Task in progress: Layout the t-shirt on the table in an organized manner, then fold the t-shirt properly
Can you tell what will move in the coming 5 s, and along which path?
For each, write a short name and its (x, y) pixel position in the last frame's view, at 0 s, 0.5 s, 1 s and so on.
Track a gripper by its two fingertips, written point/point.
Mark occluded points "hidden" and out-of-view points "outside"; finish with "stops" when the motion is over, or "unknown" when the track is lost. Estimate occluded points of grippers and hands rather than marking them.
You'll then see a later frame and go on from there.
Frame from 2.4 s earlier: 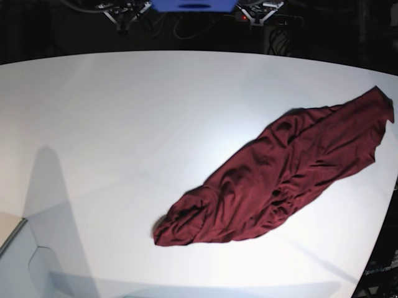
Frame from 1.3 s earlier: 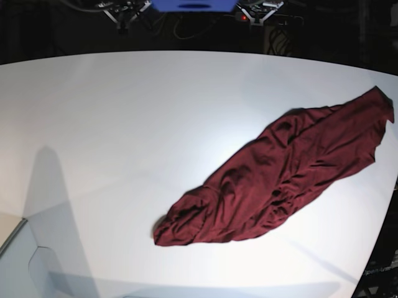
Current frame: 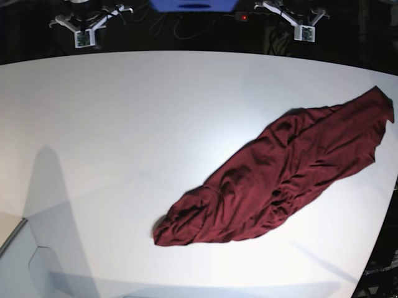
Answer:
dark red t-shirt: (279, 173) (279, 173) (279, 173) (279, 173) (279, 173) (279, 173) (279, 173) (277, 172) (273, 166) (269, 161) (266, 158)
robot's left gripper: (279, 37)/(279, 37) (332, 59)/(332, 59) outside/(391, 80) outside/(389, 87) outside/(395, 77) outside outside outside outside stops
robot's right gripper: (100, 48)/(99, 48) (105, 83)/(104, 83) (144, 104)/(143, 104) (168, 144)/(150, 150) (201, 191)/(185, 196) (198, 199)/(184, 205) (202, 194)/(194, 198) (175, 178)/(174, 178) (169, 139)/(168, 139) (177, 140)/(160, 148) (185, 135)/(169, 141)

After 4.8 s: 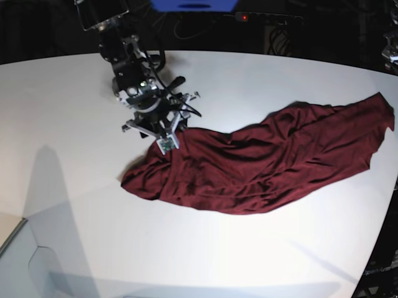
dark red t-shirt: (266, 158) (270, 156) (284, 146) (271, 146) (256, 138) (254, 138) (253, 138) (253, 138) (253, 138) (255, 141) (263, 151)
robot's left gripper: outside outside outside (378, 110)/(365, 121) (346, 126)/(330, 135) (273, 134)/(254, 136) (216, 113)/(195, 105) (214, 100)/(194, 93) (205, 103)/(204, 103) (205, 111)/(204, 111) (210, 157)/(209, 156)
robot's right gripper: (184, 130)/(167, 137) (173, 137)/(172, 138) (149, 158)/(147, 158) (181, 152)/(179, 153) (220, 87)/(213, 94) (184, 101)/(171, 109) (142, 115)/(126, 122) (139, 113)/(123, 121) (151, 96)/(136, 104) (162, 96)/(150, 102) (153, 152)/(152, 153)

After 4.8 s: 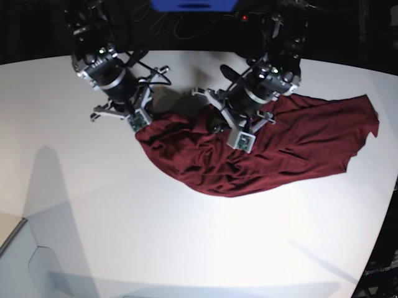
dark red t-shirt: (259, 145) (270, 160) (252, 216) (253, 234) (267, 246) (276, 249) (237, 245) (155, 226) (132, 208) (133, 211) (136, 211)
robot's left gripper: (209, 129)/(209, 129) (206, 209)/(205, 208) (238, 294)/(237, 294) outside outside outside outside outside outside (327, 294)/(327, 294) (356, 251)/(356, 251)
robot's right gripper: (153, 118)/(152, 119) (149, 208)/(148, 209) outside outside outside outside (108, 273)/(107, 273) (24, 231)/(22, 231) outside outside outside

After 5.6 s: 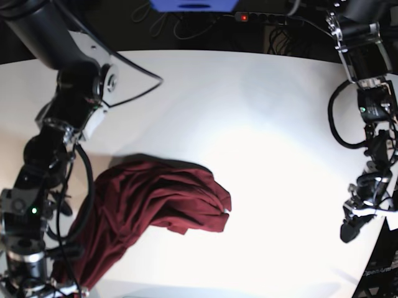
dark red t-shirt: (141, 210) (132, 201) (129, 198) (130, 198) (174, 193) (247, 185) (257, 179) (259, 177) (262, 180) (247, 195) (247, 212)
robot's left gripper: (347, 244)/(347, 244) (310, 236)/(303, 239) (212, 212)/(201, 214) (201, 201)/(192, 202) (281, 201)/(280, 201) (349, 203)/(348, 204) (344, 174)/(343, 175) (343, 166)/(342, 166) (375, 159)/(374, 160) (384, 176)/(383, 177) (376, 242)/(375, 243)
robot's right gripper: outside (38, 231)/(20, 226) (44, 179)/(17, 171) (42, 162)/(16, 155) (44, 163)/(17, 156) (134, 149)/(105, 157) (215, 138)/(190, 155) (213, 158)/(191, 172) (138, 218)/(136, 218) (112, 257)/(110, 257) (120, 285)/(118, 285)

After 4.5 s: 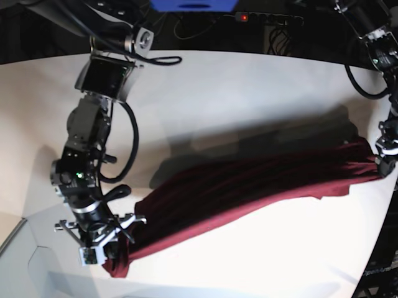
dark red t-shirt: (247, 195) (247, 212) (246, 216) (244, 212) (244, 212) (244, 212) (244, 213) (253, 209) (259, 205) (256, 209) (255, 225)
robot's left gripper: (384, 176)/(383, 177) (376, 242)/(375, 243) (356, 253)/(351, 261) (361, 200)/(349, 213) (357, 163)/(343, 175) (350, 165)/(345, 170) (367, 191)/(367, 192) outside outside outside outside
robot's right gripper: (112, 257)/(110, 257) (120, 285)/(118, 285) (104, 243)/(80, 242) (124, 183)/(100, 186) (129, 175)/(105, 177) (125, 174)/(102, 177) (145, 176)/(121, 182) (168, 193)/(146, 199) (180, 191)/(159, 196) (137, 241)/(137, 241) (105, 290)/(104, 290)

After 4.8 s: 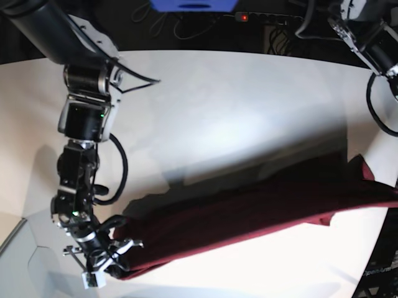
dark red t-shirt: (251, 215) (261, 239) (244, 238) (230, 231) (220, 222) (221, 222) (223, 227) (223, 217) (224, 211) stops
robot's left gripper: outside outside outside (386, 267)/(385, 268) (378, 219)/(378, 219) (397, 245)/(397, 245) (370, 242)/(369, 242) (364, 238)/(358, 247) (357, 193)/(345, 210) (343, 190)/(329, 200) (330, 192)/(315, 200)
robot's right gripper: (118, 275)/(118, 275) outside outside (70, 295)/(70, 295) (60, 260)/(59, 260) (59, 280)/(58, 280) (81, 288)/(81, 288) (80, 269)/(72, 266) (85, 237)/(69, 232) (95, 216)/(79, 212) (95, 203)/(79, 199)

